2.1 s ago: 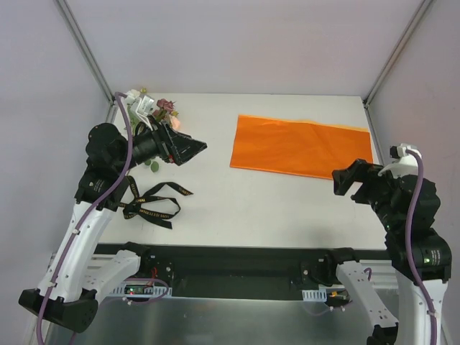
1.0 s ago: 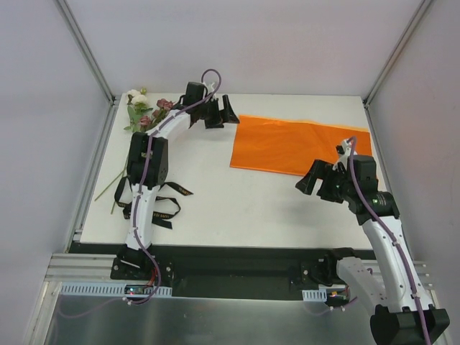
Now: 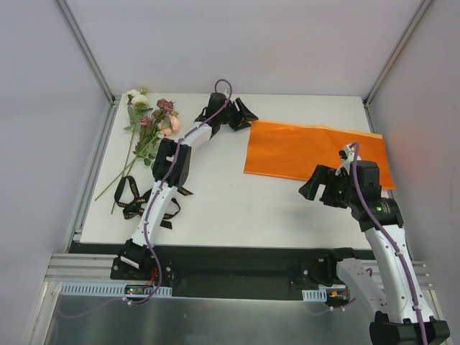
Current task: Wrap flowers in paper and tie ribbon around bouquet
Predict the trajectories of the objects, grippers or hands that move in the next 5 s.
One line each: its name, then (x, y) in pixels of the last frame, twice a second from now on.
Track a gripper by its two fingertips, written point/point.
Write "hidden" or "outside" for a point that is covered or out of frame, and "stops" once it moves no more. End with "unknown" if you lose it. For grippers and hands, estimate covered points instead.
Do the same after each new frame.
orange wrapping paper: (318, 154) (327, 159) (316, 165) (291, 171) (266, 173) (259, 175) (249, 179) (253, 183) (253, 183) (258, 178) (275, 162)
robot's left gripper: (250, 124)/(256, 118) (257, 131)/(260, 128) (259, 140)/(259, 140) (220, 133)/(220, 132) (214, 142)/(215, 142) (231, 165)/(232, 165) (253, 200)/(253, 200) (262, 210)/(262, 210) (258, 209)/(258, 209) (255, 211)/(256, 211) (246, 176)/(247, 176)
robot's right gripper: (301, 190)/(323, 195) (299, 191)/(321, 198) (298, 193)/(320, 199) (298, 191)/(319, 202) (295, 189)/(315, 200) (291, 185)/(309, 196) (287, 160)/(303, 172) (266, 179)/(284, 184) (241, 174)/(260, 178) (243, 169)/(249, 170) (287, 147)/(287, 147)

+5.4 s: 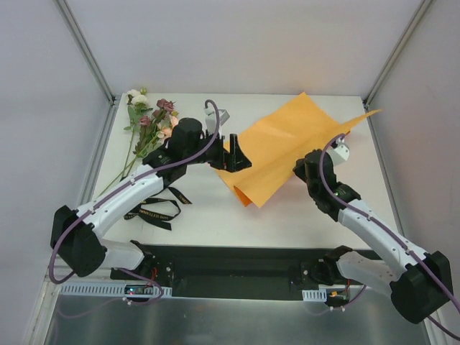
orange wrapping paper: (289, 147) (296, 164) (296, 179) (288, 170) (261, 150) (257, 141) (257, 139) (264, 150) (275, 163) (279, 167) (291, 175)
robot's left gripper: (236, 158)/(251, 164) (223, 195)/(237, 199) (221, 190)/(239, 188) (226, 162)/(242, 155) (193, 99)/(214, 95) (186, 169)/(203, 165) (230, 160)/(240, 158) (230, 165)/(240, 163) (231, 169)/(242, 169) (230, 174)/(242, 173) (243, 169)/(254, 167)
robot's right gripper: (299, 160)/(299, 160) (317, 197)/(317, 197) (313, 227)/(313, 227) (289, 228)/(289, 228) (210, 175)/(215, 179) (238, 171)/(254, 175) (291, 141)/(299, 143) (306, 176)/(311, 178) (307, 191)/(318, 198) (303, 186)/(313, 192) (307, 204)/(315, 212)

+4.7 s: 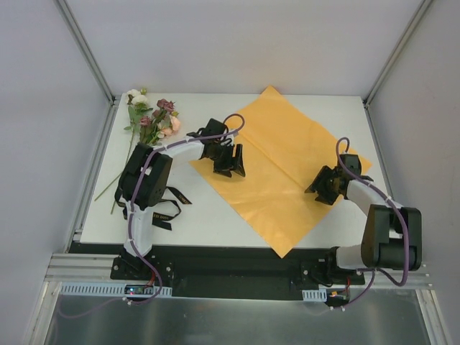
orange wrapping paper: (280, 169) (292, 175) (295, 175) stops
white flower stem: (132, 139) (132, 139) (132, 139) (132, 139) (132, 139) (132, 139) (163, 119) (199, 96) (255, 136) (304, 124) (315, 127)
robot's left gripper: (232, 176)/(245, 175) (247, 165)/(259, 163) (223, 143)/(240, 144) (139, 162)/(161, 161) (121, 145)/(136, 143) (129, 151)/(133, 151) (112, 126)/(113, 126) (188, 105)/(189, 105) (258, 153)/(258, 153) (242, 148)/(249, 146) (245, 178)/(248, 179)
robot's right gripper: (307, 191)/(316, 198) (306, 204)/(315, 212) (290, 193)/(307, 198) (269, 199)/(285, 200) (275, 199)/(292, 198) (277, 202)/(294, 201) (272, 199)/(289, 199) (262, 185)/(275, 183) (241, 199)/(252, 195) (262, 183)/(262, 183) (297, 164)/(297, 165)

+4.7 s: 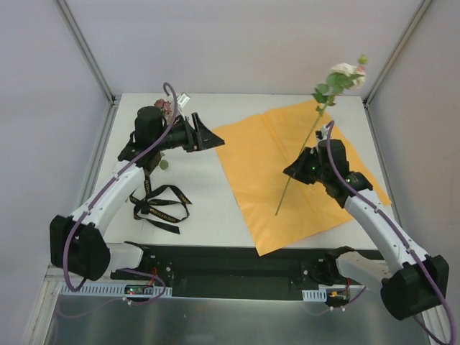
white flower stem: (321, 121) (312, 131) (309, 137) (308, 136) (310, 133) stops
robot's left gripper: (217, 143)/(225, 142) (250, 189)/(251, 189) (249, 192)/(249, 192) (246, 200)/(247, 200) (247, 200)/(247, 200) (247, 200)/(247, 200) (246, 200)/(247, 200) (228, 183)/(242, 184) (150, 146)/(163, 146) (145, 148)/(156, 150) (151, 150)/(156, 151)
robot's right gripper: (285, 171)/(285, 171) (294, 168)/(294, 168) (292, 172)/(292, 172) (291, 174)/(291, 174) (293, 168)/(293, 168) (290, 165)/(293, 166) (293, 167)/(294, 167) (288, 166)/(304, 170) (260, 202)/(272, 200) (273, 204)/(278, 202) (279, 209)/(282, 208)

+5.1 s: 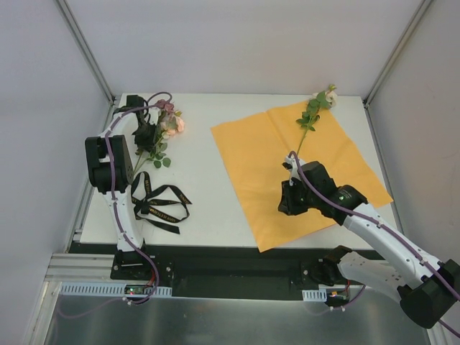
peach flower stem: (152, 151) (131, 117) (189, 131) (248, 145) (284, 145) (315, 143) (309, 147) stops
mauve rose stem: (148, 137) (142, 139) (142, 139) (142, 139) (142, 139) (142, 139) (142, 139) (142, 139) (142, 139) (131, 122) (118, 95)
robot's left gripper: (152, 151)/(155, 151) (130, 120)/(131, 120) (209, 125)/(209, 125) (251, 146)/(252, 146) (216, 145)/(224, 142) (251, 194)/(255, 194) (248, 187)/(252, 188) (184, 160)/(197, 158) (132, 155)/(146, 150) (141, 160)/(143, 160) (123, 113)/(124, 112)
robot's right gripper: (279, 208)/(282, 208) (278, 209)/(280, 208) (251, 195)/(263, 192) (241, 185)/(246, 184) (288, 168)/(289, 169) (304, 168)/(304, 168) (301, 168)/(301, 168) (296, 158)/(305, 161) (282, 170)/(294, 172) (280, 183)/(291, 185) (268, 186)/(279, 186)

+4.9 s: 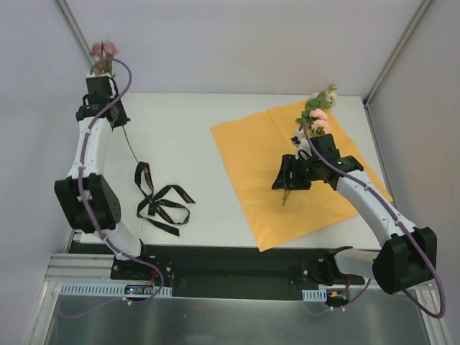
mauve rose stem: (113, 95) (155, 97) (197, 100) (217, 100) (279, 110) (287, 128) (292, 132) (287, 134) stops
robot's left gripper: (123, 122)/(123, 122) (147, 119)/(147, 119) (208, 136)/(208, 136) (213, 136)/(214, 135) (207, 141)/(214, 140) (211, 144)/(216, 142) (214, 144)/(218, 141) (215, 146)/(219, 142) (252, 185)/(257, 183) (267, 192)/(270, 192) (260, 201)/(264, 202)
robot's right gripper: (272, 187)/(284, 188) (229, 178)/(238, 176) (211, 176)/(221, 170) (212, 164)/(212, 164) (271, 158)/(271, 158) (280, 169)/(280, 169) (283, 172)/(285, 173) (280, 174)/(288, 176) (293, 181)/(299, 183) (294, 184)/(297, 185) (294, 183)/(294, 183)

